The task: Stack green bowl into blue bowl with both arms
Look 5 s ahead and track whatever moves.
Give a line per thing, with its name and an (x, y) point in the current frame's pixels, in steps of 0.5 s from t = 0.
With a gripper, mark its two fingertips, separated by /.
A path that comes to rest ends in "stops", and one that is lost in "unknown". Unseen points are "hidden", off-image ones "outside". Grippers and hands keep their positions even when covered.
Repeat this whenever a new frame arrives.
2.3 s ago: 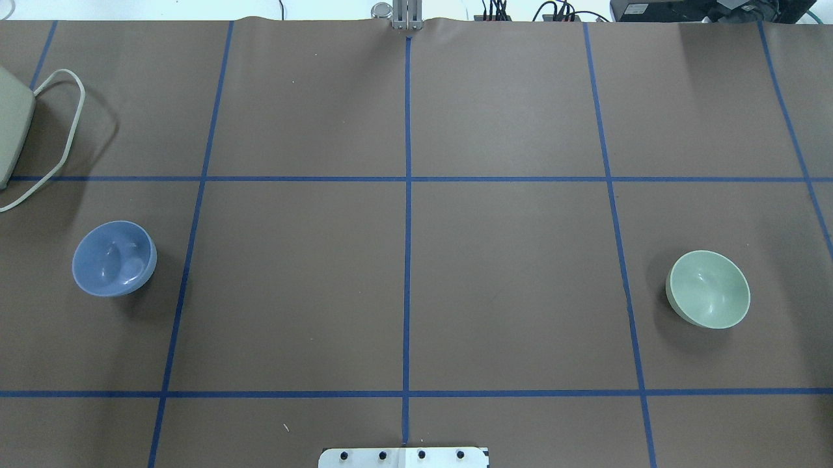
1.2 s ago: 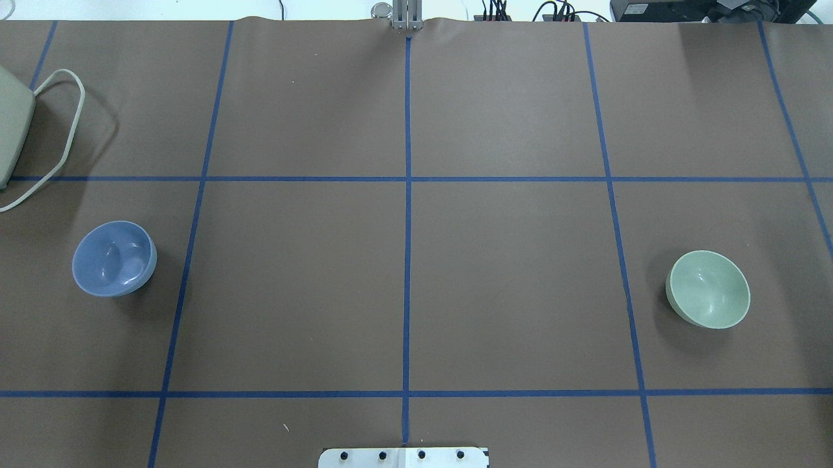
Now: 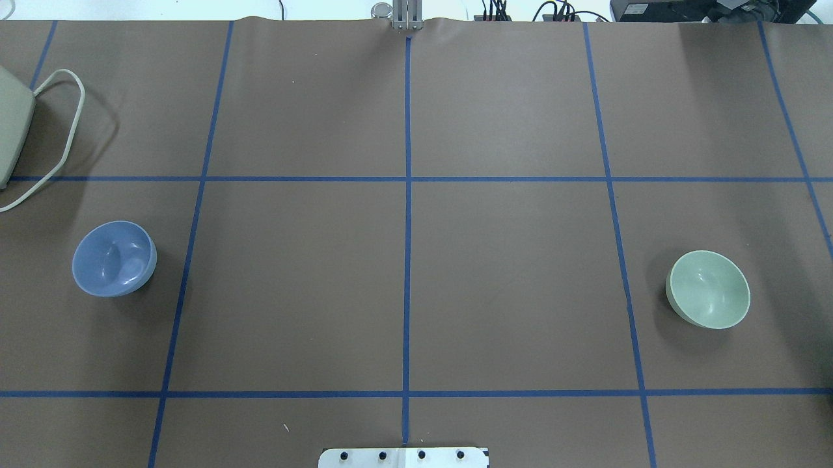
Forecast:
blue bowl: (115, 259) (115, 259) (115, 259) (115, 259) (123, 258) (170, 241) (264, 205) (340, 220) (403, 234) (409, 246) (409, 247)
robot's left gripper: outside outside (26, 210)/(70, 223) (62, 234)/(96, 247) (89, 244)/(91, 245) (121, 238)/(122, 238) (232, 195)/(234, 195) (338, 213)/(340, 214) (368, 228)/(370, 228) (374, 238)/(376, 238) (374, 239)/(377, 239)
robot's right gripper: outside (789, 150)/outside (774, 155)/(821, 146) stops

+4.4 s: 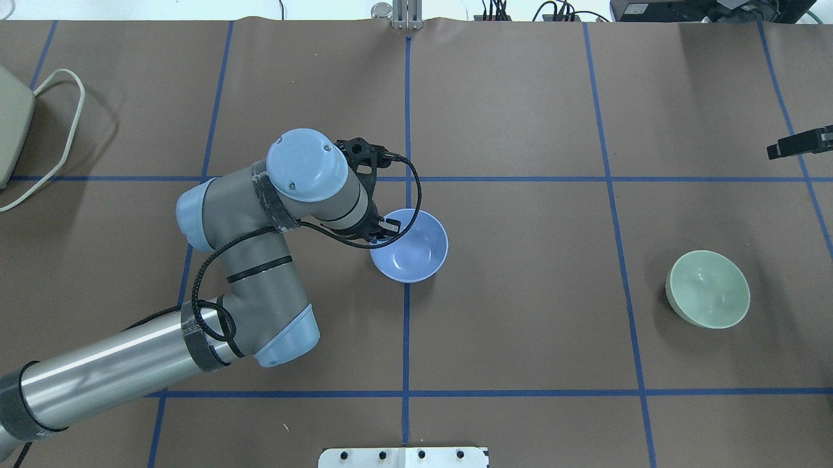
robot's left gripper: (374, 238)/(376, 238) (374, 239)/(376, 239) (361, 227)/(392, 233) (279, 185)/(328, 194) (91, 112)/(142, 135) outside outside outside outside outside outside
robot's right gripper: (772, 153)/(820, 145) (772, 153)/(819, 144) (771, 152)/(819, 144) (764, 152)/(811, 145) (737, 172)/(783, 168) (725, 212)/(771, 207) (730, 248)/(777, 238) (733, 270)/(770, 259) (725, 285)/(753, 275) (734, 286)/(739, 284) (725, 271)/(727, 271)

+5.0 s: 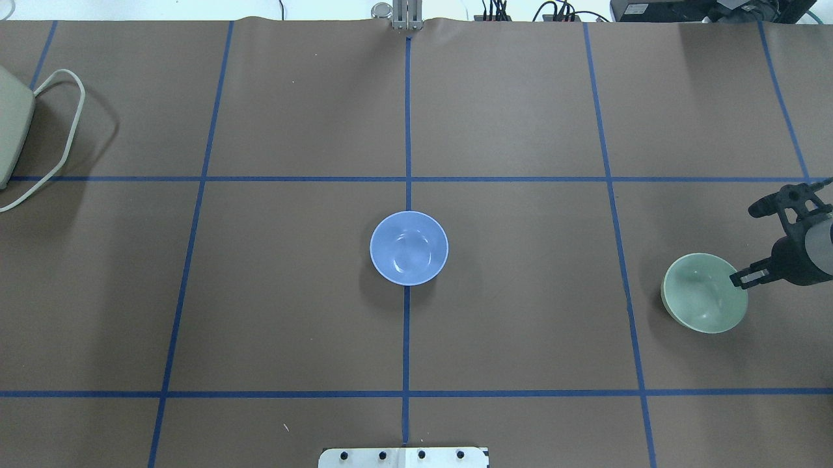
green bowl: (704, 292) (620, 251) (535, 210) (471, 219) (410, 237) (411, 243) (411, 248) (408, 247) stops
robot's right gripper: (726, 272)/(728, 271) (669, 230)/(672, 229) (558, 204)/(560, 204) (463, 236)/(466, 236) (446, 240)/(448, 240) (450, 245)/(452, 245) (448, 250)/(450, 250) (443, 249)/(446, 249) (434, 232)/(463, 233) (491, 155)/(540, 155) (669, 106)/(719, 98)

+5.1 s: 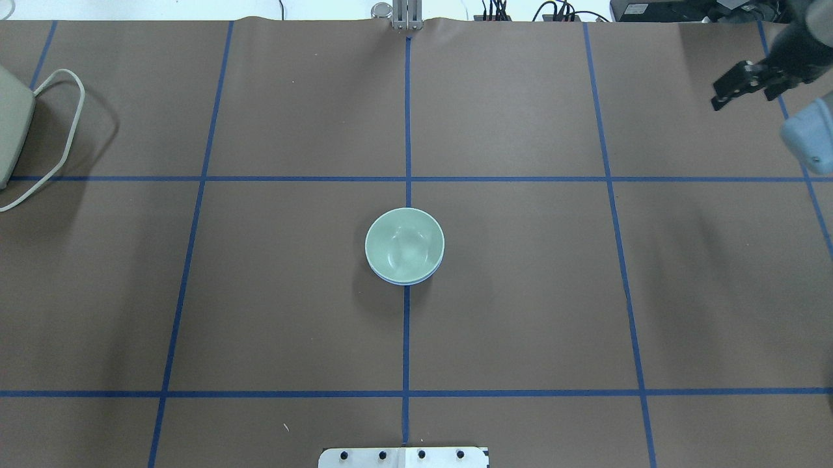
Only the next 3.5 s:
robot's right gripper: (716, 108)/(765, 98) outside outside outside stops

